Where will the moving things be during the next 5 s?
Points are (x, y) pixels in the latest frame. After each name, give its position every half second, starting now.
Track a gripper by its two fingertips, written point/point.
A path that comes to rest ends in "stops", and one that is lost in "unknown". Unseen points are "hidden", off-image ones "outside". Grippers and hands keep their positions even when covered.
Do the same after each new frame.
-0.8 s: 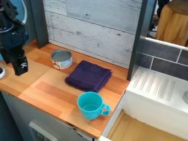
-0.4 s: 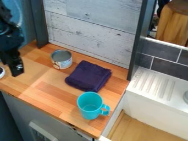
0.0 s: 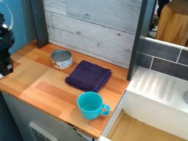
round black and white toy with knob: (0, 72) (0, 72) (0, 72) (0, 72) (0, 72) (0, 67) (1, 59) (36, 69) (56, 88) (56, 94) (56, 95)
black robot gripper: (8, 74)/(0, 64) (5, 75)/(0, 65) (3, 72)/(0, 63) (2, 72)/(0, 64) (0, 72)/(0, 66) (0, 67)/(0, 63) (1, 59)/(0, 56) (36, 70)/(31, 66) (55, 89)/(51, 85) (55, 96)/(52, 90) (55, 89)/(49, 80)

